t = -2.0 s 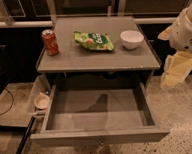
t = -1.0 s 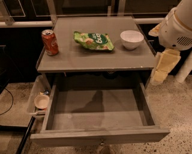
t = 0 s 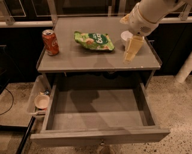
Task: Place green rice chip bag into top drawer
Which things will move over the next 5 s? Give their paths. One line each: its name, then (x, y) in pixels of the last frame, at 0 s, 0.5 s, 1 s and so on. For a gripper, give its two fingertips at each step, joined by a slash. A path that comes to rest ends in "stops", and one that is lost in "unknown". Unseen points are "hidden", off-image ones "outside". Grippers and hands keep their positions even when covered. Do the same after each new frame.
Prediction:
robot gripper with yellow fingers: (120, 21)/(126, 63) (119, 22)/(125, 63) (115, 23)/(119, 63) (109, 23)/(112, 61) (103, 23)/(105, 59) (98, 24)/(98, 57) (96, 26)/(95, 57) (94, 29)/(93, 56) (92, 34)/(92, 51) (92, 35)/(90, 49) (92, 34)/(88, 47)

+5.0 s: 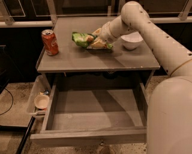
green rice chip bag: (92, 41) (91, 43) (94, 45) (101, 47) (111, 55) (117, 69) (124, 82) (120, 88) (116, 94) (111, 100) (107, 103)
robot gripper with yellow fingers: (92, 34)/(88, 47) (92, 36)/(89, 48) (96, 36)/(93, 49) (102, 39)/(100, 52) (112, 46)/(110, 60) (118, 60)/(117, 74) (124, 74)/(123, 89) (120, 80)/(119, 94) (116, 86)/(115, 99) (111, 93)/(109, 105) (108, 96)/(105, 108)

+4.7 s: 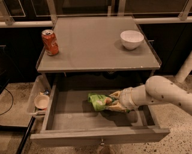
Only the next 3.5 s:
robot gripper with yellow fingers: (109, 96)/(107, 108) (108, 96)/(105, 108) (107, 97)/(104, 109) (107, 96)/(104, 113) (109, 89)/(107, 121) (114, 81)/(111, 120) (119, 74)/(121, 117) (122, 69)/(127, 114)

